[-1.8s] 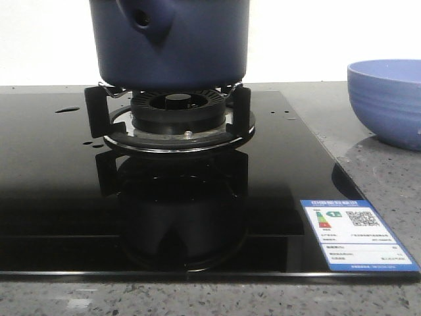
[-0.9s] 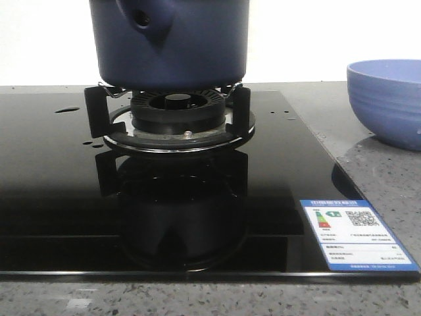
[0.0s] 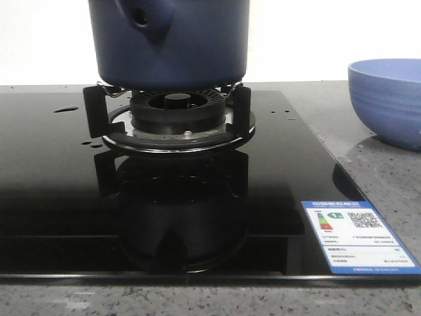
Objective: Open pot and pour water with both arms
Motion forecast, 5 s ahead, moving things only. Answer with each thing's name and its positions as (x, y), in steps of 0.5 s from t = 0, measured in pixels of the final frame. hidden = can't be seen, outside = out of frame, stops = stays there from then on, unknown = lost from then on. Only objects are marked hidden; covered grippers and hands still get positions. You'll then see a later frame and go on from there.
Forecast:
light blue bowl: (395, 103) (395, 103) (395, 103) (395, 103) (395, 103) (395, 103) (395, 103) (395, 103) (397, 100) (399, 95) (363, 14)

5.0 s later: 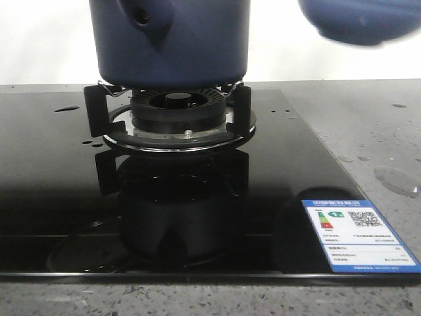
light blue bowl: (363, 14) hidden hidden hidden hidden hidden hidden hidden hidden (401, 65) (402, 85)

